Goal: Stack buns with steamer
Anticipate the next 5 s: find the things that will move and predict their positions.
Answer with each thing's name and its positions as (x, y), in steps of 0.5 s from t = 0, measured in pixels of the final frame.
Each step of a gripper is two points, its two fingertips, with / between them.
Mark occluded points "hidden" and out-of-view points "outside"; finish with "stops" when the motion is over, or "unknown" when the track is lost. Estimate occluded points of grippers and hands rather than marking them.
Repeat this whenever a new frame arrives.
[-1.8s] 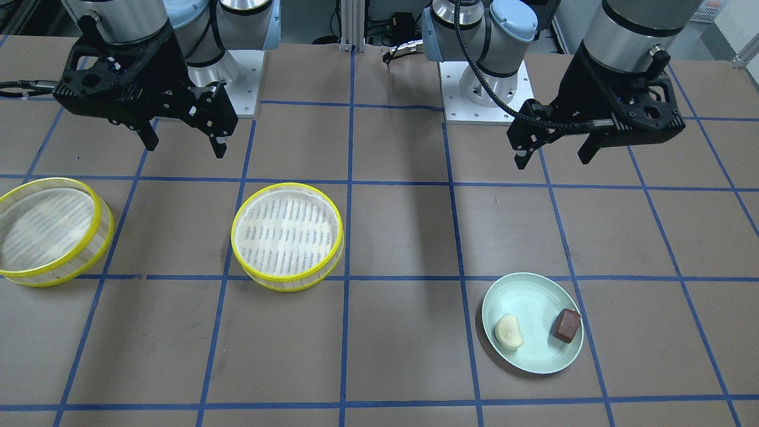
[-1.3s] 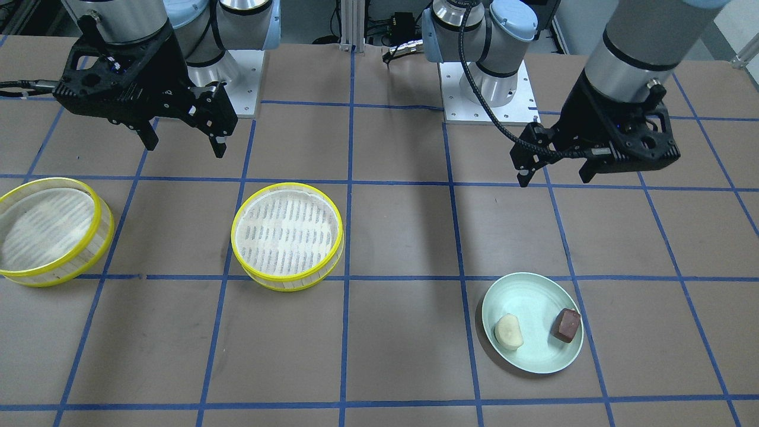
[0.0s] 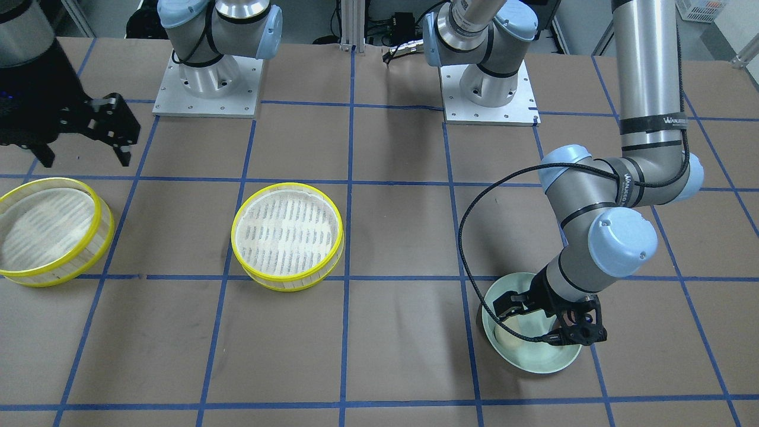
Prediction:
white bun: (509, 332) (509, 332) (503, 330) (497, 327) (455, 307) (396, 279) (337, 251) (318, 237) stops
yellow-rimmed steamer tray: (50, 231) (50, 231) (50, 231) (50, 231) (47, 231) (43, 230) (38, 229) (46, 223) (95, 219) (177, 220) (260, 221)
robot's left gripper: (543, 312)/(501, 316) (529, 323)/(495, 326) (511, 326)/(502, 327) (509, 326)/(506, 326) (432, 285)/(430, 285) (327, 235)/(325, 235) (300, 225)/(297, 225) (320, 222)/(279, 225) (374, 237)/(323, 242) (512, 259)/(460, 265) (601, 274)/(555, 280)
robot's right gripper: (126, 160)/(56, 160) (38, 169)/outside outside outside (4, 226)/outside outside outside outside (37, 203)/(33, 202) (161, 198)/(156, 198) (204, 212)/(200, 212)

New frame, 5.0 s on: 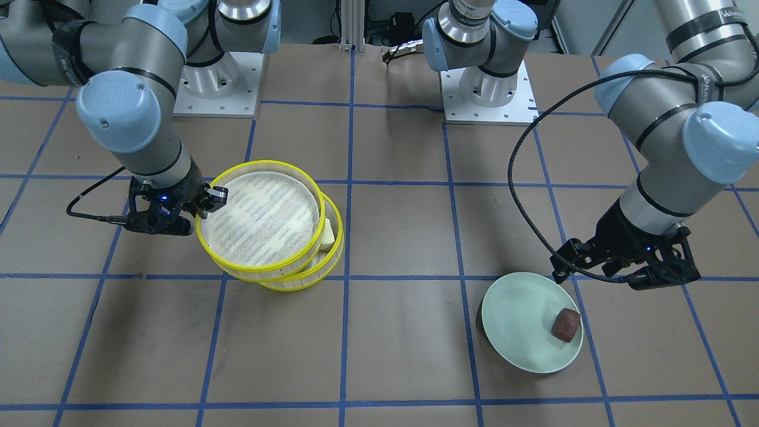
brown bun: (566, 325) (566, 325) (566, 325) (565, 328) (564, 333) (571, 333) (544, 310) (503, 278) (435, 245) (345, 216) (308, 221)
yellow-rimmed steamer tray: (261, 221) (276, 225) (281, 224) stops
robot's left gripper: (601, 275)/(555, 280) (597, 300)/(556, 305) (586, 309)/(547, 315) (575, 315)/(549, 319) (570, 323)/(556, 325) (573, 328)/(571, 328) (563, 306)/(560, 306) (527, 265)/(524, 266) (439, 236)/(437, 237) (349, 204)/(346, 204) (308, 195)/(301, 196)
robot's right gripper: (204, 212)/(200, 212) (219, 219)/(215, 218) (226, 222)/(221, 222) (229, 221)/(225, 221) (229, 221)/(225, 221) (230, 220)/(225, 220) (230, 219)/(226, 219) (240, 217)/(209, 219) (234, 198)/(178, 201) (211, 146)/(144, 149) (210, 144)/(142, 145)

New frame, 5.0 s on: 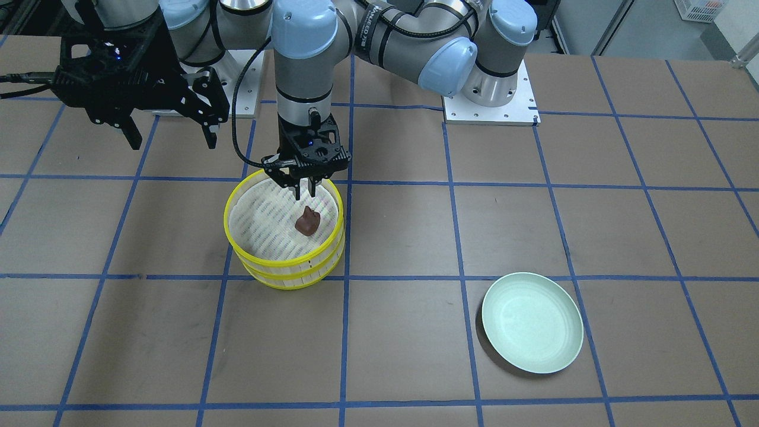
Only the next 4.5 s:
robot's left gripper: (308, 195)/(300, 196) (320, 189)/(276, 194) (382, 215)/(330, 215) (494, 213)/(440, 213) (558, 161)/(499, 163) (577, 151)/(516, 156) (570, 148)/(511, 153) (563, 146)/(505, 151) stops

